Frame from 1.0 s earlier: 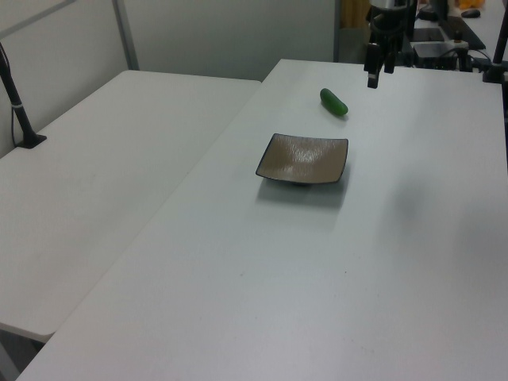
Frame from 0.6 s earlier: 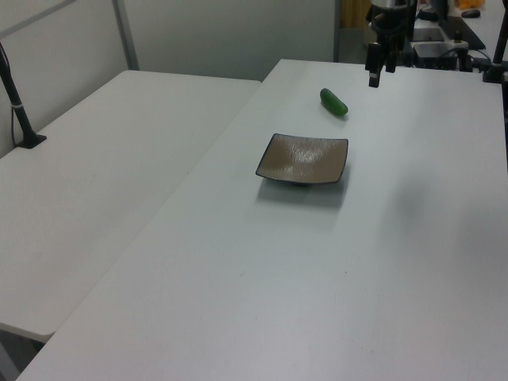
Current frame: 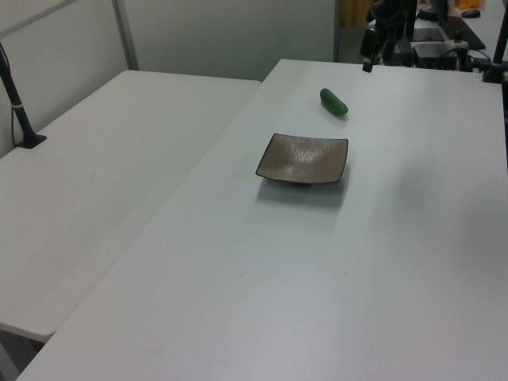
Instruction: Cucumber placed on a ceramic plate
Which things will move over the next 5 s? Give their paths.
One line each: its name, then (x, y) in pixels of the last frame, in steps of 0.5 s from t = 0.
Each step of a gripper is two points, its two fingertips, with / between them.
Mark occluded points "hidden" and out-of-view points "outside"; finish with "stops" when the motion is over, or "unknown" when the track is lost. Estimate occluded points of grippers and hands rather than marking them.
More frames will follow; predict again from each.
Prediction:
green cucumber: (333, 102) (333, 102) (333, 102) (333, 102) (333, 102) (333, 102) (332, 99) (324, 86) (316, 102) (317, 166) (306, 166)
gripper: (386, 61)/(368, 73) (370, 52)/(344, 57) (351, 76)/(326, 78) (341, 95)/(317, 98) (344, 93)/(319, 96) (348, 107)/(326, 112) (340, 107)/(329, 109) (333, 84)/(321, 86) (323, 107)/(310, 112) (323, 142)/(304, 151) (330, 136)/(303, 149)

